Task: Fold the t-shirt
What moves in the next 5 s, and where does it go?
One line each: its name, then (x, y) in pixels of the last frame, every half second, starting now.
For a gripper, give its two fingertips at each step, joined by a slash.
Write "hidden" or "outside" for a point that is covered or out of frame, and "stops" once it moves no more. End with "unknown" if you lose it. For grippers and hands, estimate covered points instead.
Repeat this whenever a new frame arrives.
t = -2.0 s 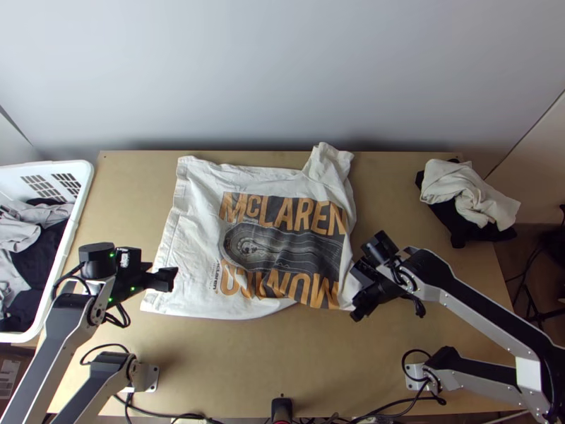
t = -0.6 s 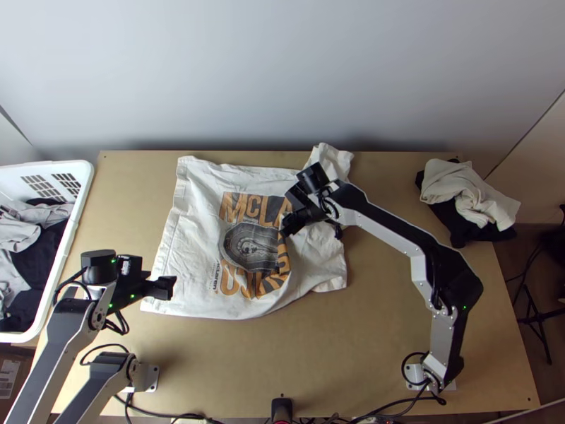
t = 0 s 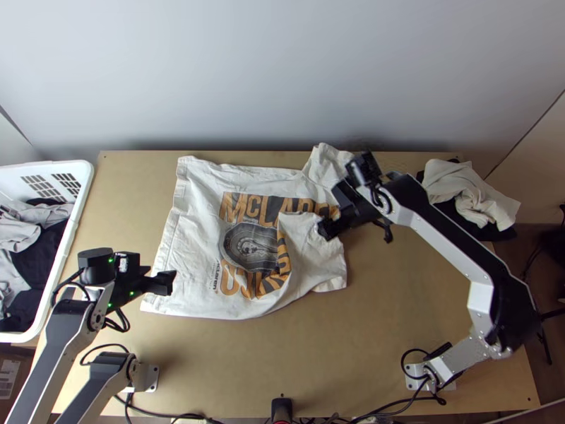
white McLaren t-shirt: (252, 235) (252, 235) (252, 235) (252, 235) (254, 236) (260, 241) (268, 250) (269, 252) (268, 253) (268, 253) (263, 253)
robot's left gripper: (150, 269)/(177, 274) (148, 270)/(175, 275) (147, 272)/(175, 277) (146, 271)/(173, 276) (145, 268)/(173, 275) (146, 267)/(174, 274) (151, 267)/(178, 275) (150, 286)/(175, 298) (150, 312)/(168, 324) (164, 325)/(165, 326) (147, 315)/(147, 315)
robot's right gripper: (317, 234)/(342, 220) (342, 266)/(368, 250) (335, 291)/(357, 269) (330, 291)/(347, 274) (346, 290)/(346, 289) (369, 326)/(370, 326) (376, 365)/(376, 364) (358, 368)/(358, 367) (351, 359)/(351, 358) (350, 350)/(350, 349) (341, 348)/(341, 347)

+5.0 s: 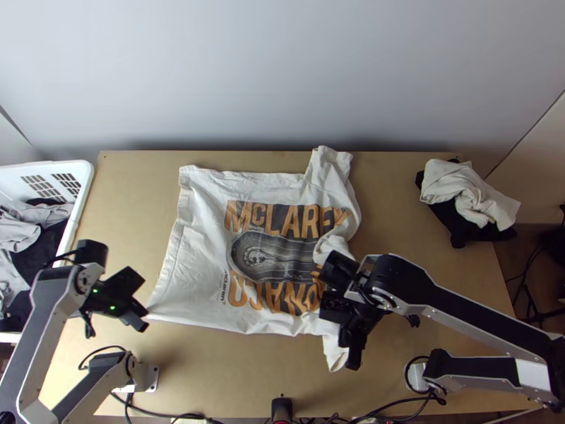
white McLaren t-shirt: (263, 253) (257, 259) stops
robot's left gripper: (147, 315)/(147, 315) (131, 318)/(131, 318) (135, 268)/(160, 280) (150, 193)/(175, 197) (163, 175)/(186, 176) (165, 178)/(188, 178) (167, 180)/(190, 179) (182, 178)/(189, 177) (180, 172)/(180, 172) (176, 167)/(176, 167) (176, 169)/(176, 169)
robot's right gripper: (341, 348)/(341, 347) (341, 379)/(342, 370) (325, 343)/(335, 307) (339, 274)/(360, 250) (356, 258)/(380, 240) (371, 254)/(398, 239) (372, 259)/(399, 243) (360, 239)/(386, 222) (323, 190)/(347, 178) (331, 174)/(355, 166) (339, 169)/(361, 162)

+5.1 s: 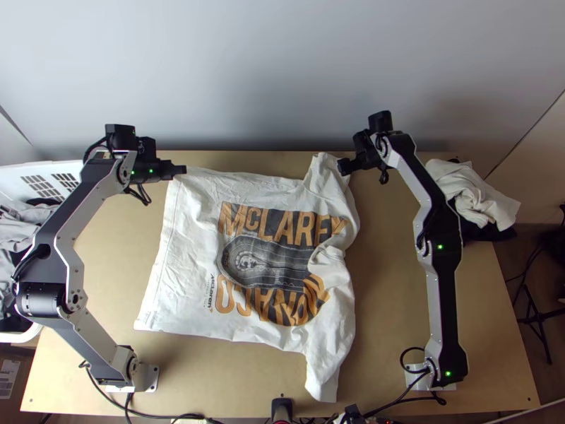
white McLaren t-shirt: (257, 262) (257, 262) (255, 259) (251, 244) (252, 240) (252, 241) (252, 244) stops
robot's left gripper: (176, 170)/(176, 170) (175, 172)/(175, 172) (164, 163)/(164, 163) (137, 142)/(137, 142) (153, 154)/(153, 154) (152, 154)/(152, 154) (153, 164)/(153, 164) (142, 165)/(168, 163) (144, 180)/(170, 178) (146, 196)/(173, 195) (146, 203)/(173, 203)
robot's right gripper: (339, 170)/(360, 163) (341, 172)/(343, 171) (342, 144)/(342, 144) (340, 115)/(341, 115) (337, 127)/(337, 127) (337, 129)/(337, 128) (326, 148)/(344, 139) (332, 171)/(358, 160) (331, 248)/(354, 237) (334, 270)/(347, 263) (349, 283)/(349, 283)

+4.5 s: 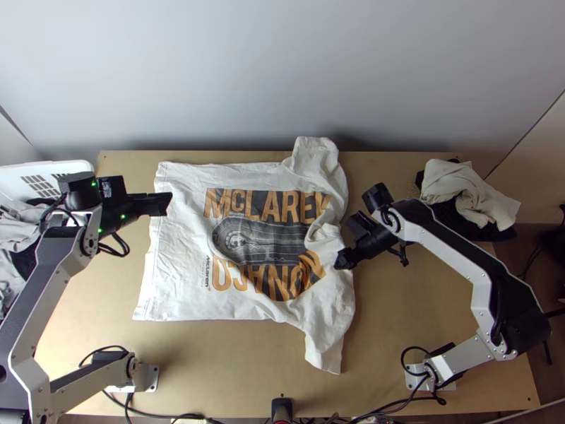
robot's left gripper: (146, 196)/(173, 195) (146, 203)/(173, 203) (146, 209)/(173, 210) (146, 214)/(173, 216) (147, 217)/(174, 219) (145, 214)/(172, 216) (142, 213)/(169, 215) (141, 212)/(168, 214) (143, 204)/(170, 204) (142, 175)/(168, 174) (150, 165)/(174, 164)
robot's right gripper: (334, 270)/(347, 263) (349, 283)/(349, 283) (364, 314)/(366, 312) (356, 291)/(378, 280) (358, 330)/(378, 313) (346, 336)/(363, 317) (343, 316)/(357, 302) (361, 320)/(361, 320) (361, 336)/(378, 318) (363, 299)/(386, 282) (367, 285)/(392, 273)

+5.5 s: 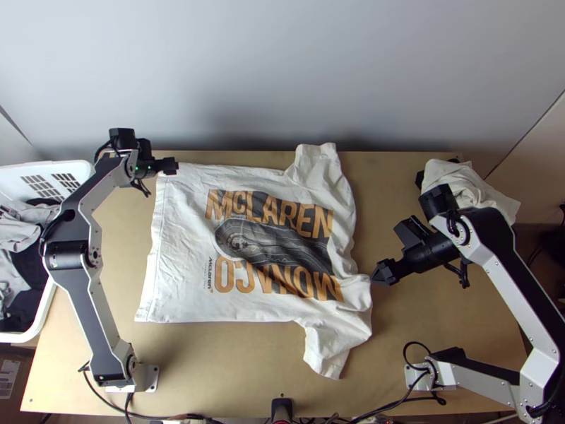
robot's left gripper: (154, 167)/(175, 166) (162, 171)/(173, 171) (166, 165)/(166, 165) (162, 163)/(162, 163) (166, 164)/(166, 164) (173, 164)/(173, 164) (171, 165)/(171, 165) (162, 161)/(162, 161) (152, 164)/(152, 164) (159, 173)/(159, 173) (157, 187)/(157, 187)
robot's right gripper: (369, 281)/(394, 270) (370, 280)/(396, 270) (368, 259)/(393, 249) (351, 180)/(374, 175) (333, 166)/(355, 159) (326, 162)/(346, 154) (331, 158)/(334, 157) (333, 148)/(333, 148) (335, 147)/(335, 147) (329, 156)/(329, 156) (339, 178)/(339, 178)

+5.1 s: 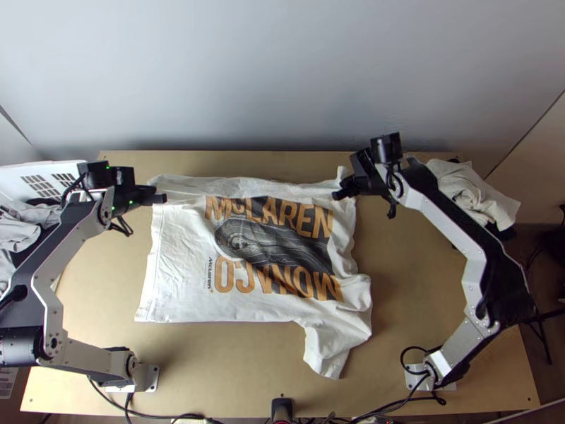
white McLaren t-shirt: (260, 255) (260, 260) (260, 266) (261, 269) stops
robot's left gripper: (154, 190)/(154, 190) (147, 202)/(147, 202) (145, 220)/(145, 220) (146, 236)/(146, 236) (147, 247)/(147, 247) (147, 255)/(147, 255) (146, 259)/(156, 259) (139, 275)/(164, 280) (130, 308)/(155, 316) (145, 316)/(148, 317) (147, 307)/(147, 307)
robot's right gripper: (340, 184)/(340, 184) (343, 205)/(343, 205) (347, 227)/(347, 227) (350, 249)/(350, 249) (350, 266)/(350, 266) (350, 277)/(351, 277) (343, 287)/(359, 273) (345, 278)/(368, 260) (350, 292)/(372, 270) (349, 317)/(367, 291) (344, 361)/(351, 326)

